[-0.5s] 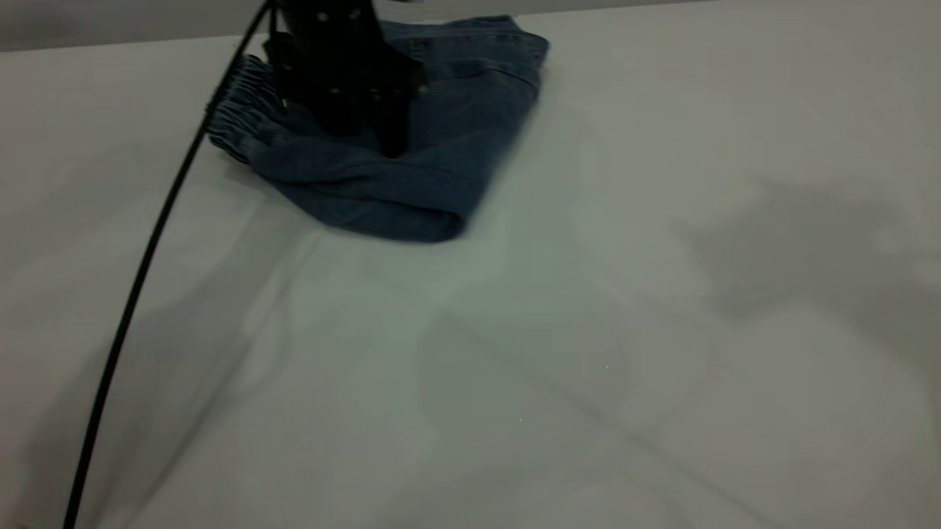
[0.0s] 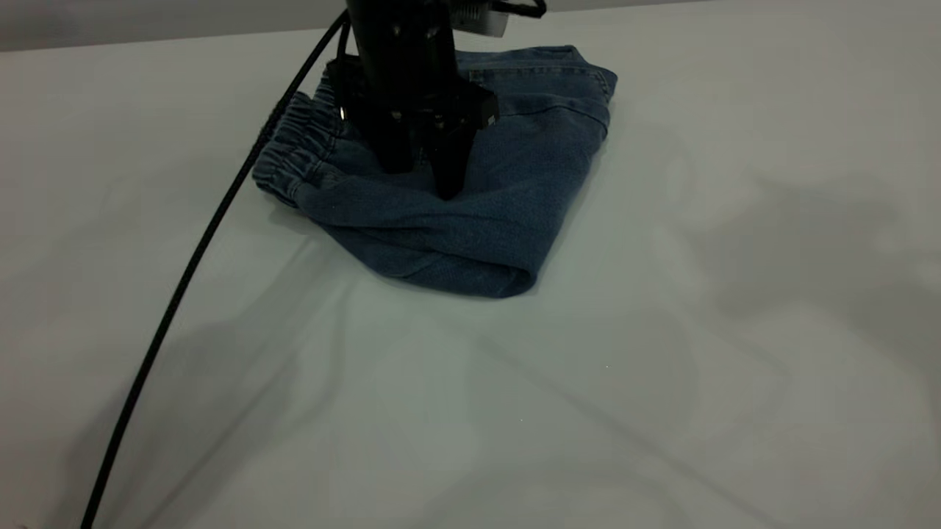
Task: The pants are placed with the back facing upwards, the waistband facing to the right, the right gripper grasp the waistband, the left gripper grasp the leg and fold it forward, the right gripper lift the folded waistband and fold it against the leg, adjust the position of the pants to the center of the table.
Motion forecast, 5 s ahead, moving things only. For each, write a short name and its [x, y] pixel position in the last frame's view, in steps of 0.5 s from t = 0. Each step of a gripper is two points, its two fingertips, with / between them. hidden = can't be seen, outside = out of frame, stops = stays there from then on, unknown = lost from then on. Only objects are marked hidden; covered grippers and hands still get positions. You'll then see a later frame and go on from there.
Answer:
folded blue jeans: [444, 168] [444, 168] [444, 168] [451, 177] [463, 192] [473, 201] stops
robot's left gripper: [421, 171]/[463, 186] [456, 80]/[481, 105] [471, 132]/[473, 165] [459, 164]/[475, 192] [467, 188]/[510, 203] [498, 162]/[545, 175] outside outside outside outside outside

